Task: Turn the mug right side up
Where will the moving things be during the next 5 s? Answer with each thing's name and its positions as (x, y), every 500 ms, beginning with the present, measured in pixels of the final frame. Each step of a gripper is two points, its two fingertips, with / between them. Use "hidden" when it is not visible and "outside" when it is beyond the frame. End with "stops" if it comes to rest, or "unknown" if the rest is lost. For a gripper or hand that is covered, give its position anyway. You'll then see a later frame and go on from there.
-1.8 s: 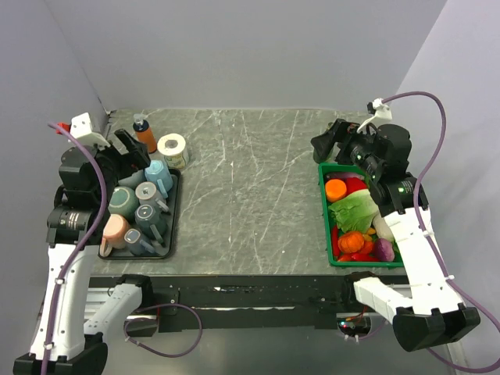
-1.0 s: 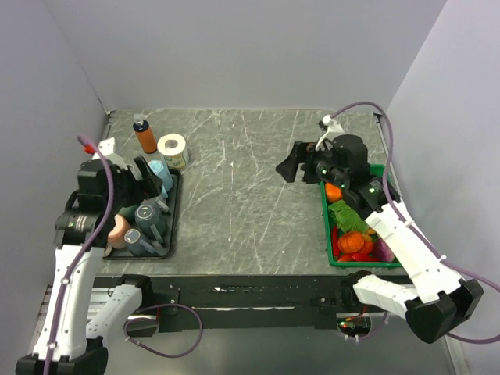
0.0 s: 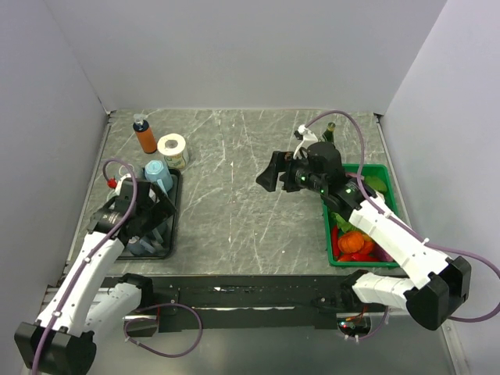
dark grey-green mug: (151, 221) hidden hidden hidden hidden hidden (169, 196) (210, 148) (224, 133) (226, 133) (223, 138)
robot's left gripper: (151, 227)/(174, 210) (151, 234)/(173, 217) (156, 233)/(169, 223) (154, 233)/(163, 225) (157, 230)/(159, 228) (157, 228)/(159, 226) (168, 206)/(170, 205) (214, 158)/(215, 157) (226, 147)/(226, 147) (231, 154)/(231, 154) (227, 159)/(227, 159)
robot's right gripper: (257, 179)/(279, 177) (256, 182)/(278, 180) (257, 183)/(279, 181) (257, 183)/(279, 181) (256, 184)/(279, 182) (256, 184)/(278, 183) (252, 184)/(272, 183) (236, 178)/(244, 184) (231, 162)/(231, 167) (234, 154)/(234, 155) (231, 159)/(231, 159)

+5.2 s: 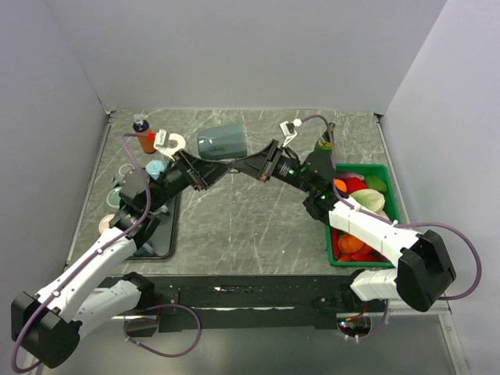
dark grey-green mug: (222, 142) (252, 130) (282, 154) stops
robot's left gripper: (225, 162)/(232, 163) (198, 177)/(217, 171) (185, 187)/(207, 179) (181, 194)/(203, 185) (181, 195)/(204, 186) (179, 199)/(202, 190) (160, 212)/(183, 195) (149, 208)/(165, 189) (155, 206)/(166, 194) (157, 207)/(163, 200) (158, 205)/(160, 203)
robot's right gripper: (231, 162)/(232, 162) (256, 147)/(259, 147) (285, 166)/(289, 166) (287, 165)/(291, 165) (282, 164)/(290, 163) (273, 157)/(298, 158) (271, 154)/(296, 156) (268, 164)/(291, 166) stops

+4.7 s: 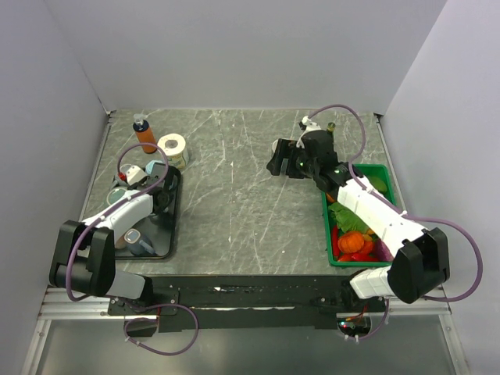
pale grey footed mug: hidden hidden hidden (187, 152) (208, 143) (216, 147) (214, 148) (209, 148) (209, 152) (227, 151) (243, 148)
robot's left gripper: (157, 207)/(161, 202) (158, 206)/(160, 204) (163, 198)/(165, 195) (190, 165)/(191, 164) (208, 158)/(208, 159) (215, 164)/(215, 165) (215, 167)/(216, 168) (216, 170)/(216, 171) (215, 175)/(219, 179) (198, 184)/(211, 186) (185, 190)/(203, 186)
robot's right gripper: (267, 166)/(290, 168) (268, 166)/(291, 168) (265, 168)/(286, 170) (247, 176)/(258, 177) (227, 180)/(225, 175) (220, 176)/(219, 171) (220, 171)/(220, 167) (217, 167)/(218, 166) (216, 168)/(217, 168) (237, 167)/(239, 166) (250, 168)/(253, 168)

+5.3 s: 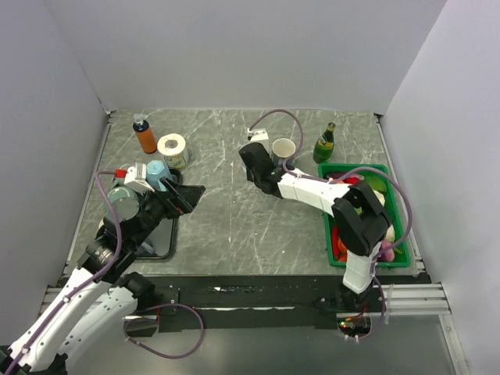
small blue-grey patterned mug: (138, 242) (138, 242) (138, 242) (138, 242) hidden hidden hidden hidden hidden (171, 193) (197, 152)
robot's left gripper: (185, 191)/(203, 186) (186, 192)/(204, 187) (184, 192)/(203, 187) (156, 208)/(176, 189) (141, 245)/(157, 219) (138, 255)/(151, 231) (140, 246)/(145, 237) (146, 239)/(147, 236) (151, 233)/(153, 230) (167, 202)/(169, 200) (190, 162)/(190, 161)
robot's right gripper: (254, 168)/(257, 168) (257, 170)/(260, 169) (248, 165)/(265, 164) (243, 153)/(269, 154) (247, 167)/(272, 169) (256, 162)/(281, 164) (259, 160)/(284, 164) (261, 159)/(286, 162) (261, 158)/(285, 161) (246, 172)/(267, 173) (226, 174)/(230, 176)

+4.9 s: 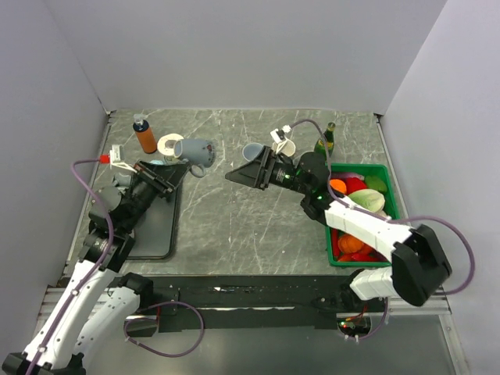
small blue-grey patterned mug: (195, 153) (206, 147) (207, 146) (201, 148) (198, 151) (201, 156) (206, 161) (221, 163) (226, 162) hidden hidden
robot's left gripper: (188, 163)/(189, 162) (197, 157)/(198, 156) (200, 155)/(201, 155) (203, 158)/(204, 158) (203, 161)/(203, 161) (202, 171)/(202, 171) (197, 192)/(211, 188) (180, 195)/(198, 189) (162, 194)/(183, 185) (155, 196)/(177, 185) (156, 196)/(178, 185)
robot's right gripper: (226, 175)/(232, 176) (216, 170)/(211, 180) (211, 160)/(205, 168) (202, 162)/(201, 165) (201, 165)/(200, 168) (204, 173)/(204, 175) (213, 173)/(214, 173) (232, 169)/(235, 168) (229, 170)/(232, 168) (224, 165)/(227, 164) (227, 166)/(230, 164)

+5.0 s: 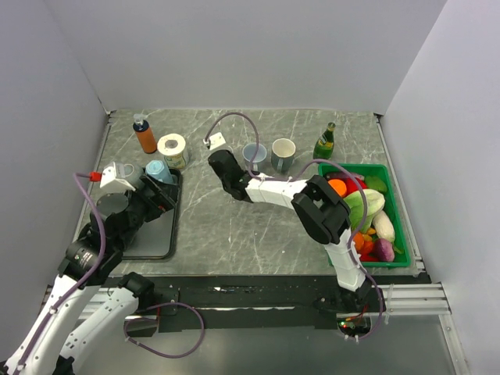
light blue faceted mug: (159, 177) (159, 177) (159, 177) (159, 177) (159, 177) hidden (159, 177) (159, 177) (163, 180) (169, 180) (187, 151)
robot's left gripper: (156, 196)/(178, 185) (159, 196)/(181, 186) (160, 197)/(182, 186) (161, 198)/(184, 187) (164, 202)/(187, 188) (152, 198)/(174, 184) (158, 189)/(179, 179) (160, 190)/(173, 184) (164, 187)/(167, 185) (171, 185)/(174, 183) (188, 165)/(190, 164)
robot's right gripper: (227, 165)/(230, 164) (229, 163)/(231, 161) (224, 164)/(233, 160) (220, 170)/(238, 162) (224, 157)/(250, 149) (242, 187)/(267, 180) (240, 192)/(264, 185) (239, 193)/(262, 187) (238, 195)/(261, 189) (236, 200)/(258, 194) (228, 197)/(247, 191)

